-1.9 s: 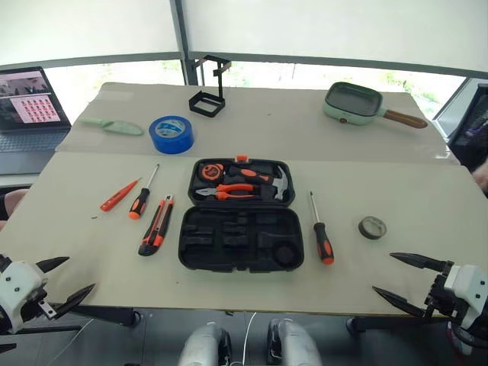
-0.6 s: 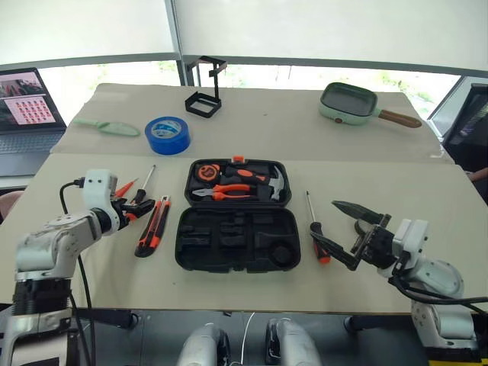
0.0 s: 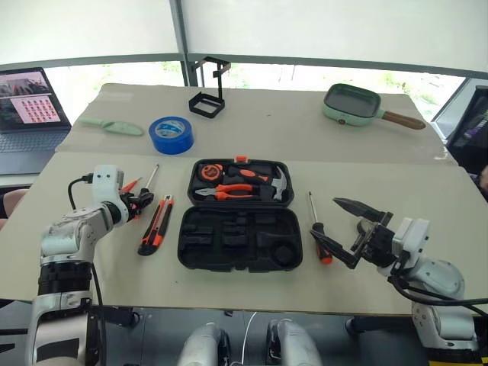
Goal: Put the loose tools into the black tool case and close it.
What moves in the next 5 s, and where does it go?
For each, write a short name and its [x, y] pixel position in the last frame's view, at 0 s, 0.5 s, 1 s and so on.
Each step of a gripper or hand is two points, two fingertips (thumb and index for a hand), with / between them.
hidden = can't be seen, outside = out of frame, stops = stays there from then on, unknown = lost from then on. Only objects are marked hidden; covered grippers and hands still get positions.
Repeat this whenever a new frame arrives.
short orange-black screwdriver: [142, 197] [148, 168] [192, 195] [226, 217] [230, 217] [228, 217] [232, 217] [230, 218] stops
long orange-black screwdriver: [320, 235] [320, 235] [320, 235] [322, 235] [323, 236] [323, 236] [328, 238] [327, 237] [325, 236] [325, 236] [312, 225]
orange voltage tester pen: [119, 196] [119, 196] [119, 196] [120, 195] [122, 194] [122, 194] [129, 193] [128, 195] [125, 196] stops
left gripper: [144, 194]/[153, 195] [147, 171]/[153, 175] [192, 194]/[195, 200] [227, 213]/[228, 219] [233, 213]/[233, 219] [232, 201]/[231, 217] [238, 208]/[238, 216] [211, 212]/[216, 235] [179, 222]/[187, 258] [189, 227]/[195, 268] [199, 226]/[206, 268]
right gripper: [332, 199]/[310, 230] [327, 195]/[307, 231] [335, 199]/[315, 233] [341, 201]/[320, 234] [339, 202]/[317, 234] [337, 205]/[316, 239] [334, 208]/[314, 240] [370, 243]/[344, 266] [384, 243]/[353, 258] [359, 239]/[328, 248] [329, 231]/[310, 239]

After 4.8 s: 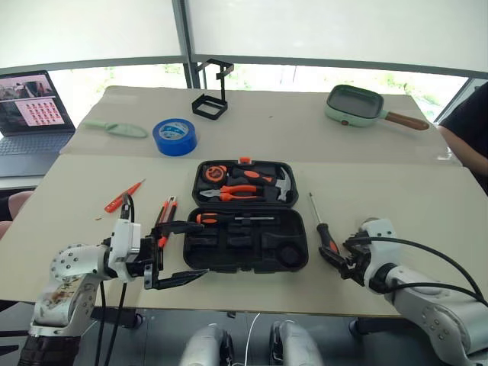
long orange-black screwdriver: [325, 236] [293, 209] [268, 208] [258, 229] [260, 226] [262, 226] [261, 228] stops
orange voltage tester pen: [125, 196] [119, 198] stops
orange-black utility knife: [162, 226] [157, 228] stops
left gripper: [204, 226]/[210, 270] [191, 226]/[201, 265] [173, 229]/[188, 264] [160, 235]/[178, 268] [162, 236]/[180, 269] [165, 237]/[183, 269] [169, 236]/[188, 267] [171, 233]/[190, 266] [164, 229]/[185, 259] [72, 259]/[104, 270] [46, 235]/[80, 237]
right gripper: [342, 244]/[319, 249] [309, 213]/[296, 224] [281, 206]/[277, 218] [269, 221]/[270, 231] [272, 218]/[273, 231] [273, 211]/[274, 231] [264, 208]/[265, 229] [252, 221]/[253, 226] [249, 222]/[250, 226] [284, 222]/[279, 240] [310, 208]/[295, 239]

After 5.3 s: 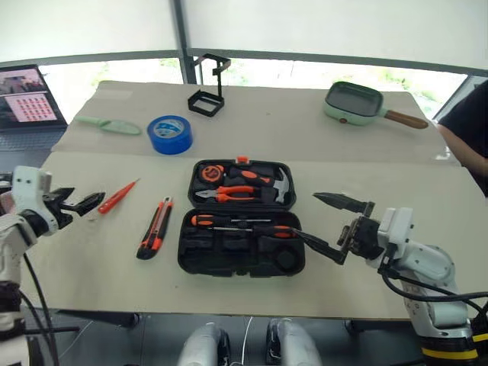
orange voltage tester pen: [117, 197] [113, 198] [138, 191] [190, 216] [221, 232] [220, 232] [219, 232] [221, 233] stops
left gripper: [75, 188]/[105, 193] [111, 194]/[130, 201] [137, 187]/[146, 191] [188, 212]/[190, 220] [218, 226]/[217, 238] [219, 225]/[218, 238] [221, 225]/[219, 238] [217, 229]/[218, 233] [220, 232]/[220, 236] [225, 227]/[225, 231] [179, 233]/[188, 240]
right gripper: [313, 194]/[291, 229] [308, 196]/[288, 232] [313, 200]/[294, 237] [318, 208]/[300, 246] [320, 213]/[303, 251] [318, 215]/[302, 252] [316, 217]/[300, 253] [318, 219]/[303, 256] [320, 222]/[306, 259] [322, 219]/[307, 255] [324, 222]/[311, 258]

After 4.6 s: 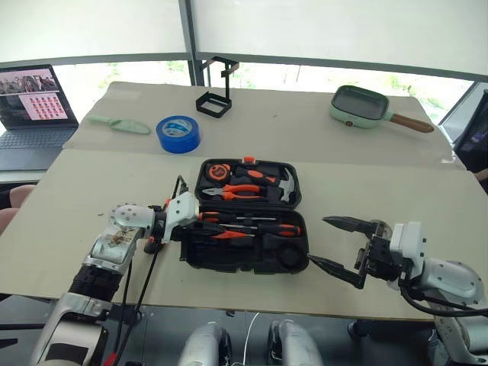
short orange-black screwdriver: [228, 217] [230, 217] [233, 217] [234, 217] [231, 218] [230, 218] [231, 218] [234, 218] [234, 218] [240, 217] [242, 217]
long orange-black screwdriver: [265, 229] [268, 229] [270, 229] [271, 230] [267, 230] [266, 230] [268, 230] [271, 230] [271, 230] [277, 229] [279, 228]
orange voltage tester pen: [221, 234] [223, 234] [225, 234] [226, 234] [222, 234] [221, 234] [223, 234] [226, 235] [226, 235] [233, 234] [235, 234]
orange-black utility knife: [161, 225] [163, 224] [166, 224] [167, 224] [164, 225] [164, 224] [183, 226] [214, 236] [230, 251] [243, 254] [245, 254]
black electrical tape roll: [377, 230] [379, 231] [381, 232] [382, 233] [379, 232] [377, 231] hidden [384, 234] [384, 234] [388, 235] [388, 235]
black tool case: [246, 217] [248, 218] [250, 218] [251, 218] [248, 218] [247, 218] [249, 218] [251, 219] [250, 219] [258, 218] [260, 217]
left gripper: [225, 227]/[225, 231] [167, 235]/[179, 242] [110, 242]/[133, 253] [75, 244]/[107, 257] [128, 226]/[156, 235] [158, 222]/[181, 223] [182, 219]/[193, 229] [214, 228]/[218, 247] [228, 244]/[228, 262] [242, 244]/[244, 268] [242, 245]/[244, 265]
right gripper: [322, 219]/[307, 255] [325, 222]/[312, 259] [328, 226]/[316, 263] [329, 226]/[318, 264] [319, 212]/[308, 254] [314, 204]/[301, 247] [320, 208]/[308, 249] [335, 219]/[323, 261] [346, 227]/[333, 268] [343, 229]/[330, 269] [340, 234]/[327, 274]
human hand: outside outside outside [5, 152]/[9, 141] [3, 147]/[6, 138] [21, 159]/[24, 140] outside outside outside outside outside

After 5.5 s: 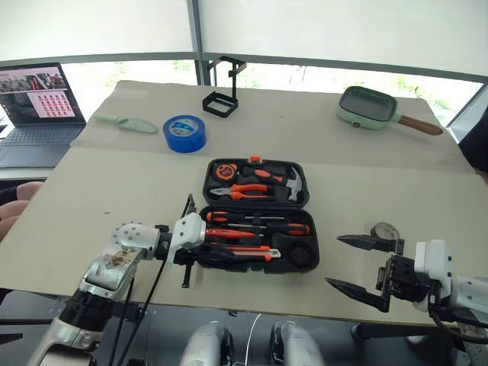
black electrical tape roll: [384, 233] [384, 233] [384, 233] [383, 233] [382, 232] [385, 233] [386, 234] [373, 232] [316, 233] [306, 244] [297, 255]
left gripper: [234, 252]/[235, 257] [236, 253]/[236, 258] [242, 246]/[242, 250] [214, 228]/[220, 245] [187, 210]/[199, 242] [197, 216]/[204, 254] [205, 221]/[211, 263] [212, 225]/[216, 269] [206, 231]/[211, 277] [198, 229]/[205, 272] [190, 226]/[200, 266]
right gripper: [336, 238]/[325, 278] [330, 241]/[319, 281] [335, 239]/[323, 279] [377, 255]/[358, 286] [414, 266]/[387, 288] [397, 242]/[375, 267] [387, 230]/[371, 253] [370, 233]/[363, 241] [314, 235]/[311, 245] [308, 239]/[309, 263] [303, 242]/[306, 281]

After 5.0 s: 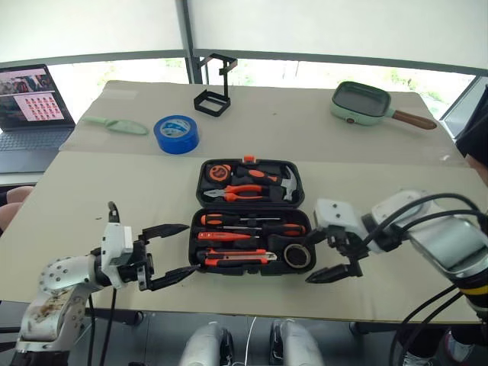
short orange-black screwdriver: [233, 220] [233, 217] [226, 219] [226, 225] [229, 226] [228, 225] [227, 225] [226, 223] [224, 225] [223, 234] hidden
long orange-black screwdriver: [271, 230] [271, 227] [263, 227] [264, 236] [266, 236] [266, 236] [265, 236] [263, 233] [261, 234] [260, 242] hidden
orange voltage tester pen: [226, 236] [226, 233] [219, 236] [218, 242] [220, 242] [220, 242] [219, 242] [217, 240] [216, 244] [215, 253] hidden
orange-black utility knife: [236, 258] [236, 254] [230, 256] [228, 265] [230, 265] [229, 264] [228, 264] [227, 262] [226, 265] [226, 274] hidden
black electrical tape roll: [297, 255] [296, 252] [290, 252] [289, 264] [291, 265] [290, 264] [289, 264] [288, 261] [288, 260] [290, 267] hidden
black tool case: [252, 218] [252, 217] [244, 217] [244, 225] [246, 226] [245, 225] [244, 225] [243, 218] [242, 220] [244, 243] [246, 251]
left gripper: [190, 226]/[200, 266] [136, 211]/[152, 229] [180, 209]/[183, 211] [190, 217]/[191, 222] [157, 215]/[172, 224] [174, 204]/[187, 211] [197, 197]/[201, 202] [198, 190]/[199, 194] [183, 197]/[186, 201] [180, 216]/[184, 220] [191, 215]/[194, 218]
right gripper: [303, 242]/[306, 281] [327, 202]/[319, 223] [304, 201]/[304, 204] [297, 220]/[298, 226] [331, 222]/[319, 233] [318, 210]/[308, 219] [300, 199]/[296, 205] [293, 191]/[292, 195] [301, 194]/[296, 200] [304, 226]/[297, 232] [297, 266]/[294, 270]

